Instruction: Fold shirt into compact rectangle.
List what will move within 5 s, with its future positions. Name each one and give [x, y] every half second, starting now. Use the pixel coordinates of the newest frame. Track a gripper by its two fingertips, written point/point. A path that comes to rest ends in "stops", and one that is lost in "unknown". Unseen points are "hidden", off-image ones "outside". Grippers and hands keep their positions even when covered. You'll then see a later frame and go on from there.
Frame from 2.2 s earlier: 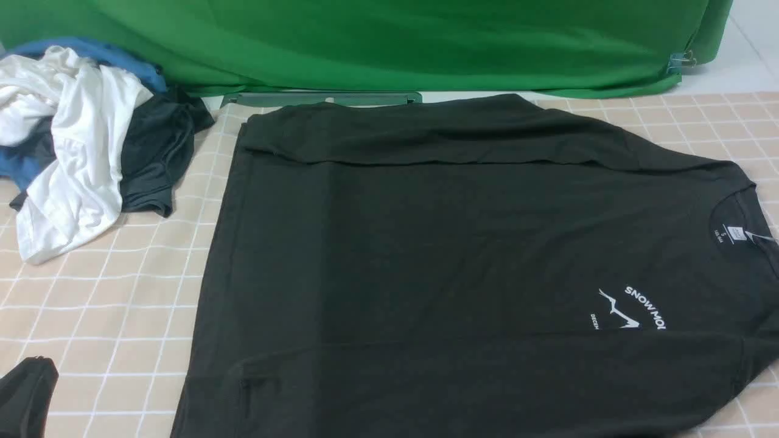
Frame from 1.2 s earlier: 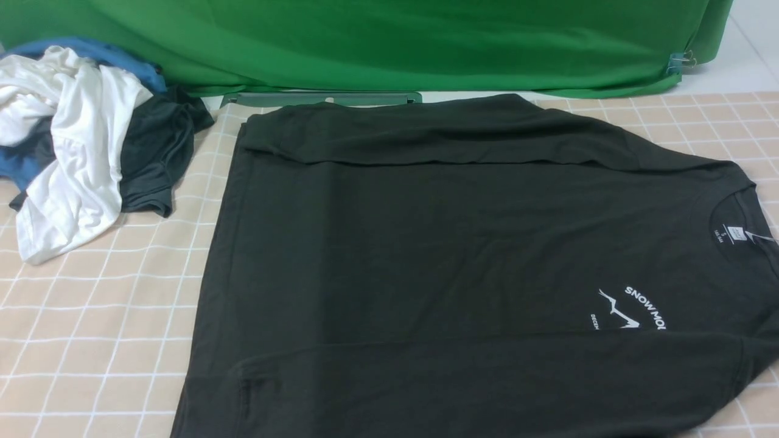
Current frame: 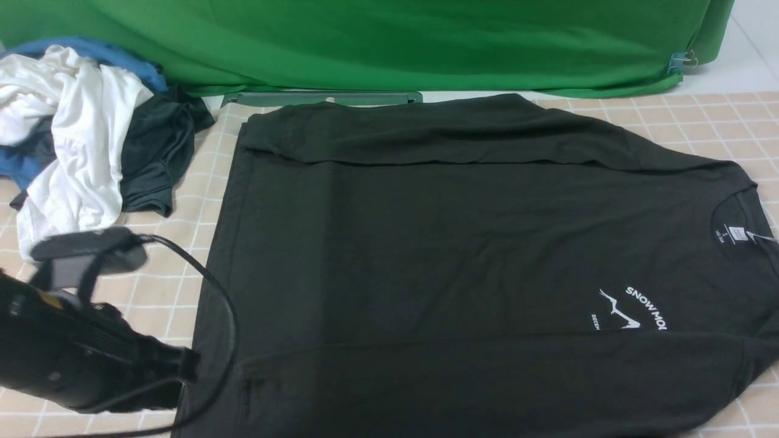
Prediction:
robot's left gripper: [168, 390]/[169, 390] [192, 390]/[203, 393] [198, 378]/[240, 394] [202, 391]/[206, 393] [220, 232]/[225, 234] [243, 162]/[247, 163] [249, 161]/[270, 170] [226, 112]/[262, 109] [247, 138]/[275, 135] [254, 137]/[256, 137] [234, 86]/[237, 86]

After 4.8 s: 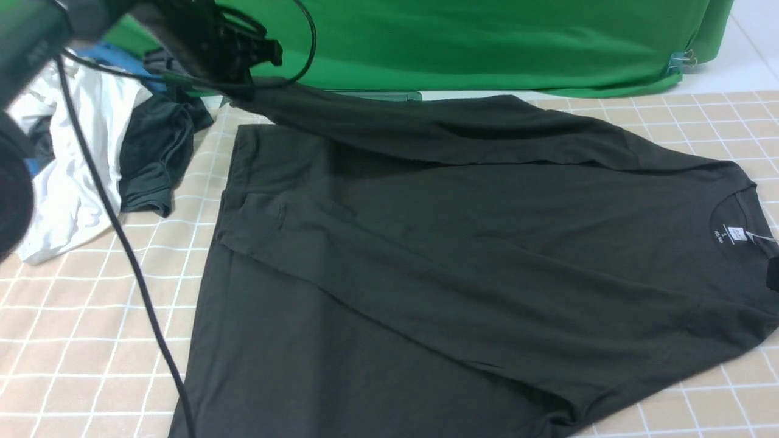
black long-sleeve shirt: [455, 270] [453, 276] [452, 279] [452, 279] [452, 279] [452, 279] [452, 279] [452, 279] [455, 258] [460, 228] [460, 197]
robot's left gripper: [246, 96]/[249, 96] [228, 144]/[231, 144] [214, 262]/[217, 262] [188, 324]/[222, 326] outside outside outside [158, 428]/[162, 428] [169, 396]/[173, 396] [187, 197]/[191, 196] [229, 106]/[232, 106]
robot's right gripper: outside [778, 269]/outside [778, 269]/outside [769, 276]/outside [733, 288]/[748, 288] [735, 295]/[750, 295] [672, 377]/[694, 362] [584, 429]/[616, 384] [601, 396]/[605, 389] [619, 292]/[624, 286] [568, 147]/[573, 143]

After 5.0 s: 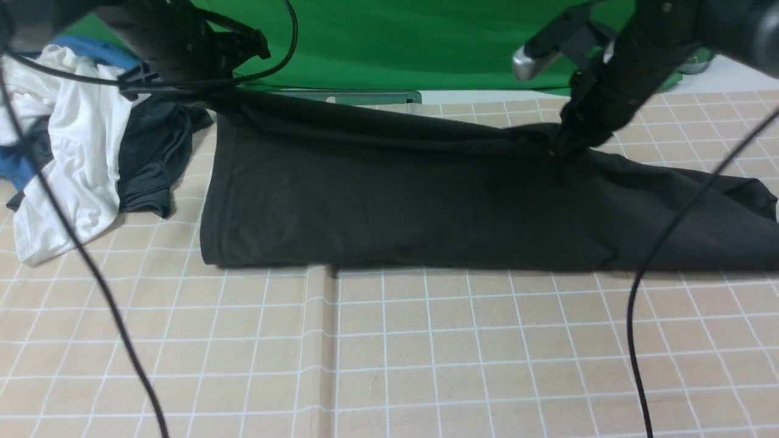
black long-sleeve shirt: [460, 197] [465, 186] stops
robot's left gripper: [229, 106]/[232, 106] [248, 122]/[254, 120] [288, 119]/[300, 116] [391, 172]/[392, 172] [354, 115]/[355, 115] [299, 95]/[300, 96] [299, 213]/[300, 213] [295, 198]/[296, 198] [281, 233]/[283, 233] stops
robot's right gripper: [568, 147]/[573, 143] [526, 137]/[534, 130] [554, 75]/[560, 71] [573, 75]/[575, 73] [569, 101]/[571, 99] [573, 98]/[575, 96] [529, 144]/[531, 143] [599, 102]/[602, 101] [759, 116]/[768, 115] [698, 180]/[729, 176] [715, 172]/[719, 172]

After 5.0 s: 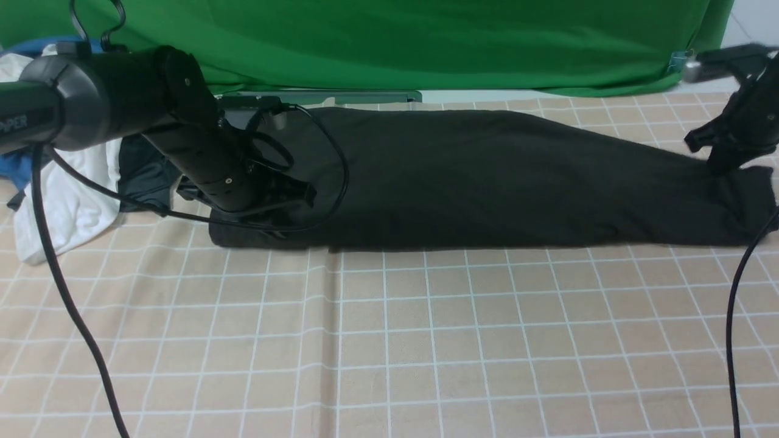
black long-sleeve shirt: [469, 183] [473, 183] [476, 183] [476, 183] [495, 180] [542, 174] [504, 176] [466, 178] [436, 180] stops
robot's left gripper: [283, 230]/[284, 230] [282, 232]/[283, 232] [271, 206]/[273, 206] [261, 219]/[263, 220] [260, 211]/[262, 211] [220, 190]/[221, 191] [216, 190]/[218, 191] [220, 191]/[222, 191] [222, 189]/[224, 189] [311, 126]/[313, 125] [369, 191]/[370, 191]
robot's right gripper: [715, 172]/[719, 172] [735, 146]/[758, 141] [773, 176]/outside [732, 199]/[777, 206] [769, 177]/[777, 177] [765, 90]/[774, 91] [468, 87]/[475, 87] [345, 126]/[354, 126] [339, 117]/[370, 117] [543, 115]/[545, 114] [548, 204]/[550, 203]

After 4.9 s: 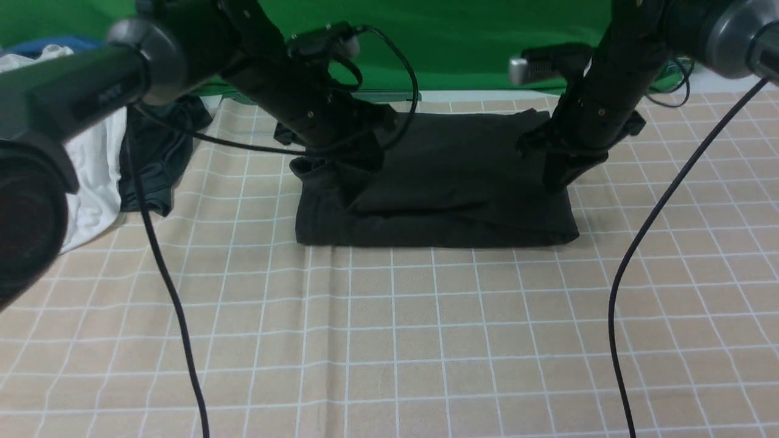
black long-sleeve shirt: [436, 180] [436, 181] [436, 181] [437, 181] [438, 183] [454, 238] [459, 279] [450, 287] [443, 293] stops
robot's left gripper: [377, 162]/[379, 162] [331, 213]/[333, 213] [295, 195]/[297, 195] [298, 235]/[346, 232] [330, 232]/[334, 232] [316, 239]/[319, 239] [293, 324]/[311, 326] [253, 280]/[258, 281] [85, 234]/[88, 235] [67, 257]/[69, 258] [62, 253]/[65, 254]
robot's right gripper: [549, 184]/[551, 184] [556, 213]/[559, 213] [611, 132]/[621, 131] [561, 185]/[601, 184] [541, 223]/[561, 223] [582, 251]/[591, 250] [611, 332]/[636, 327] [704, 142]/[708, 141] outside outside outside

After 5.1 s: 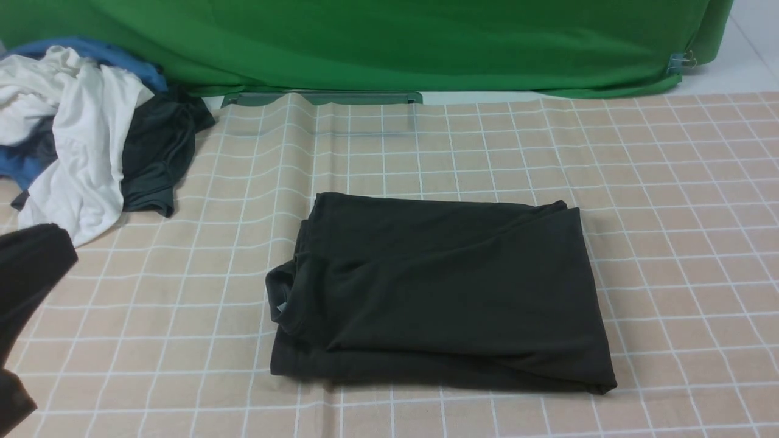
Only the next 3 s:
robot's left gripper: [53, 242]/[55, 243] [28, 335]/[31, 336] [41, 371]/[44, 371] stops

